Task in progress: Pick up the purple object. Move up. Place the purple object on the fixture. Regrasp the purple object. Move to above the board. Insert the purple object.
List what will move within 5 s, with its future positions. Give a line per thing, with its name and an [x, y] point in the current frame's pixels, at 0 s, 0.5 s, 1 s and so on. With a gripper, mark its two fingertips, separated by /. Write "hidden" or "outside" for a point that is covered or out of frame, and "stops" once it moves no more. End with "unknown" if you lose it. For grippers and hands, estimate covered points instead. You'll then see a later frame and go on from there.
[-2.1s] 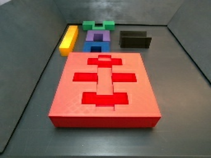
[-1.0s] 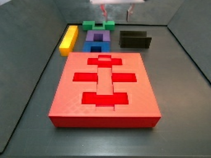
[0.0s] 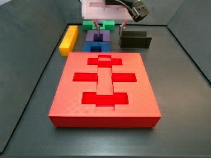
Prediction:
purple U-shaped block: [98, 38] [98, 38] [98, 38] [98, 38] [99, 38] [100, 38] [101, 32] [103, 24] [113, 10] hidden hidden
gripper: [119, 35]/[99, 35] [117, 38]/[97, 38] [116, 42]/[97, 42] [111, 43]/[102, 43] [112, 41]/[103, 41] [112, 42]/[104, 42] [111, 41]/[103, 41] [112, 28]/[103, 28] [128, 12]/[118, 12] outside outside

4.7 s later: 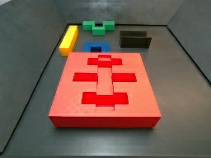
purple U-shaped block: hidden hidden hidden [139, 8] [140, 20] [141, 26] [140, 29] [138, 32] [136, 34] stops
gripper: outside outside outside [156, 1]/[145, 2] [156, 14]/[146, 15] [157, 22]/[147, 22] [154, 24]/[144, 25] [151, 28]/[141, 29] [157, 28]/[136, 29] [161, 19]/[139, 19] [166, 9]/[143, 11]

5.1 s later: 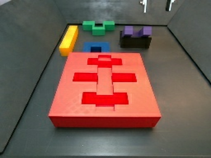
gripper: [168, 9]/[145, 11] [174, 7]/[150, 10] [176, 3]/[152, 7] [175, 1]/[151, 5] [169, 1]/[145, 4] [164, 5]/[140, 9] [164, 10]/[140, 11] [162, 22]/[140, 20] [161, 27]/[139, 26] [158, 34]/[137, 33] [152, 34]/[143, 33]

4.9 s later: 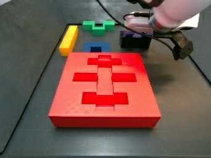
purple U-shaped block: [137, 34] [138, 34] [137, 34] [145, 16] hidden hidden hidden hidden hidden hidden [105, 49]
gripper: [152, 34]/[143, 34] [152, 33]/[143, 33] [152, 34]/[142, 34] [158, 19]/[148, 19] outside outside outside outside outside outside [137, 47]/[116, 47]

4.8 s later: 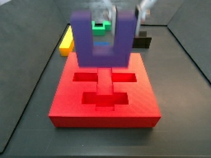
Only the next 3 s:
purple U-shaped block: [104, 40] [108, 62] [111, 79] [106, 80] [105, 82] [107, 83] [107, 90]
gripper: [134, 30]/[112, 30] [144, 64]/[123, 65] [142, 74]/[121, 74] [135, 76]/[114, 75] [131, 78]/[112, 78] [135, 79]/[116, 79] [133, 88]/[116, 87]

